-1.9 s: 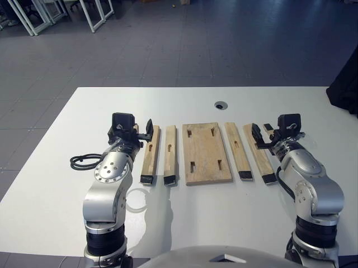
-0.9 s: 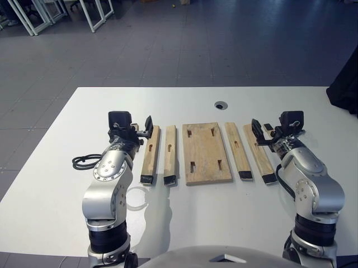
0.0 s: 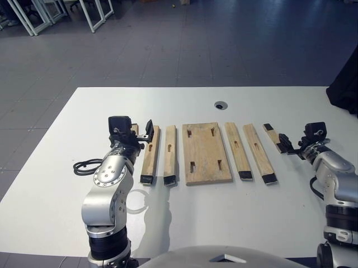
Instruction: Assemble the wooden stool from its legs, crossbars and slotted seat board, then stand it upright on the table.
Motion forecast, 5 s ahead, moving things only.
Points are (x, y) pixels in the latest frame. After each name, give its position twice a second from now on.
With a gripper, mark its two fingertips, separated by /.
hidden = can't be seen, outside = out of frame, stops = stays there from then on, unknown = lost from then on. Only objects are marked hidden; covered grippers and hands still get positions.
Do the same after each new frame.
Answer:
short wooden crossbar: (275, 138) (275, 138) (274, 139) (231, 107) (196, 101) (180, 111) (177, 113) (174, 114) (155, 125) (144, 133) (142, 134)
left gripper: (115, 120)/(150, 119) (117, 119)/(153, 119) (117, 117)/(153, 117) (155, 96)/(173, 97) (176, 85)/(185, 86) (175, 87)/(184, 87) (170, 93)/(177, 94) (165, 99)/(171, 100) (146, 108)/(153, 110) (135, 114)/(142, 116) (132, 117)/(140, 119)
right gripper: (280, 134)/(312, 132) (274, 145)/(298, 142) (272, 145)/(285, 142) (230, 116)/(242, 111) (197, 110)/(208, 104) (183, 121)/(195, 114) (182, 123)/(198, 114) (182, 126)/(201, 115) (195, 132)/(221, 123) (204, 136)/(233, 127) (205, 137)/(233, 127)

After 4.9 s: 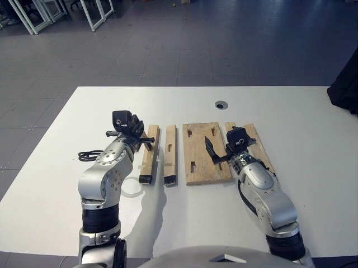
short wooden crossbar: (142, 133) (143, 137) (144, 136) (145, 136) (145, 136) (145, 136) (145, 136) (148, 136) (145, 137) (115, 31) (142, 34)
slotted wooden leg: (150, 154) (150, 156) (152, 155) (154, 155) (153, 155) (153, 155) (153, 155) (154, 155) (153, 156) (148, 59) (177, 61)
left gripper: (132, 116)/(139, 118) (134, 121)/(142, 123) (137, 128)/(145, 130) (136, 132)/(150, 133) (118, 77)/(138, 77) (122, 93)/(143, 93) (131, 138)/(152, 140) (138, 180)/(158, 183) (145, 167)/(156, 168) (137, 86)/(155, 83) (154, 96)/(171, 95)
right gripper: (205, 137)/(233, 127) (205, 136)/(234, 126) (206, 134)/(234, 123) (207, 132)/(235, 121) (207, 131)/(235, 121) (206, 131)/(234, 121) (209, 134)/(238, 125) (211, 138)/(241, 128) (212, 130)/(242, 122) (215, 99)/(234, 103) (210, 92)/(223, 97)

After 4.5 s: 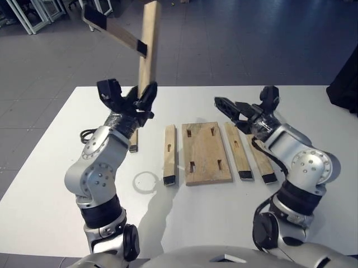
short wooden crossbar: (115, 31) (142, 34) (170, 38) (197, 41) (228, 30) (243, 28) (232, 61) (208, 101) (198, 115) (195, 119) (195, 119)
slotted wooden leg: (148, 59) (177, 61) (206, 64) (235, 67) (260, 56) (269, 53) (257, 78) (233, 111) (223, 119) stops
slotted wooden leg: (171, 155) (171, 155) (171, 155) (171, 155) (171, 155) (171, 155) (164, 155) (160, 155) stops
slotted wooden seat board: (205, 154) (205, 154) (205, 154) (205, 154) (205, 154) (205, 154) (193, 164) (185, 171) (187, 170) (188, 168) (189, 166)
left gripper: (137, 86)/(155, 83) (154, 96)/(171, 95) (172, 106)/(187, 106) (189, 116)/(203, 118) (179, 142)/(193, 152) (182, 156)/(194, 168) (171, 161)/(179, 174) (161, 164)/(167, 177) (163, 163)/(169, 175) (165, 161)/(170, 173) (166, 159)/(171, 172)
right gripper: (215, 99)/(234, 103) (210, 92)/(223, 97) (206, 85)/(212, 91) (201, 78)/(201, 85) (225, 64)/(227, 71) (235, 59)/(238, 66) (228, 87)/(232, 90) (210, 124)/(214, 121) (204, 135)/(208, 129) stops

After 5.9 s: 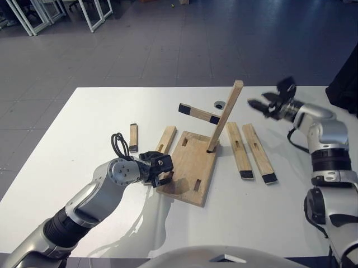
short wooden crossbar: (200, 114) (199, 117) (201, 119) (199, 118) (199, 118) (199, 118) (197, 119) stops
slotted wooden leg: (225, 116) (225, 119) (227, 121) (225, 119) (225, 119) (225, 119) (221, 114) (219, 111) stops
slotted wooden leg: (260, 154) (260, 154) (260, 154) (260, 154) (260, 154) (260, 153) (266, 130) (219, 92) (173, 94) (159, 117) (136, 99)
slotted wooden seat board: (190, 167) (190, 167) (190, 169) (192, 169) (192, 169) (192, 169) (202, 169) (209, 169) stops
left gripper: (167, 161)/(173, 174) (167, 160)/(173, 174) (168, 160)/(174, 174) (159, 142)/(170, 160) (146, 150)/(158, 166) (151, 163)/(160, 178) (168, 163)/(177, 180) (187, 125)/(196, 140) (194, 107)/(195, 120) (194, 115)/(185, 126) (162, 96)/(161, 101)
right gripper: (248, 101)/(261, 94) (212, 47)/(221, 50) (205, 55)/(215, 56) (265, 89)/(277, 85) (256, 157)/(277, 156) (256, 163)/(273, 161) (261, 140)/(277, 140) (233, 126)/(247, 118) (203, 142)/(214, 126) (191, 164)/(201, 145) (223, 141)/(229, 121)

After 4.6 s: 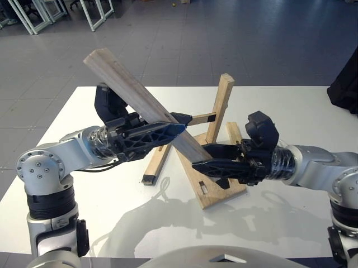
short wooden crossbar: (195, 120) (195, 120) (195, 120) (197, 120) (195, 122) (195, 121) (195, 120) (195, 120) (193, 120) (199, 121) (209, 121)
slotted wooden leg: (219, 111) (219, 111) (219, 111) (220, 112) (218, 113) (218, 112) (219, 112) (219, 111) (216, 110) (223, 112) (235, 114)
slotted wooden leg: (159, 118) (130, 94) (154, 119) (162, 128) (167, 127) (170, 125) (172, 123) (172, 122) (169, 120) (175, 120) (185, 117)
left gripper: (192, 117)/(186, 127) (155, 91)/(155, 95) (167, 116)/(173, 124) (174, 125)/(180, 134) (178, 125)/(183, 135) (180, 124)/(185, 135) (182, 123)/(187, 133) (182, 122)/(187, 132) (178, 120)/(183, 131) (182, 120)/(188, 132) (187, 119)/(192, 134)
right gripper: (192, 165)/(201, 146) (230, 135)/(236, 115) (212, 174)/(220, 154) (209, 190)/(216, 169) (208, 193)/(215, 172) (200, 169)/(205, 152) (189, 139)/(192, 127) (190, 118)/(194, 109) (208, 111)/(218, 102) (219, 157)/(226, 147) (216, 195)/(218, 186)

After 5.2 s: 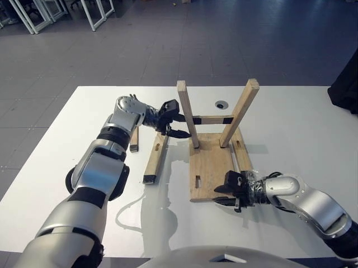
short wooden crossbar: (134, 138) (134, 138) (134, 138) (135, 138) (126, 142) (171, 38) (191, 41) (195, 42) (281, 0) (262, 64) (244, 128)
left gripper: (188, 119)/(191, 136) (133, 92)/(150, 104) (116, 145)/(136, 145) (129, 143)/(139, 143) (121, 149)/(131, 147) (156, 58)/(173, 63) (176, 58)/(192, 64) (180, 60)/(196, 67) (162, 69)/(189, 82) (138, 96)/(164, 101) (114, 122)/(139, 121)
right gripper: (213, 200)/(214, 190) (201, 177)/(205, 169) (195, 153)/(201, 146) (194, 150)/(201, 143) (193, 144)/(204, 133) (184, 33)/(196, 31) (178, 22)/(190, 22) (180, 19)/(190, 19) outside outside (238, 126)/(247, 121)

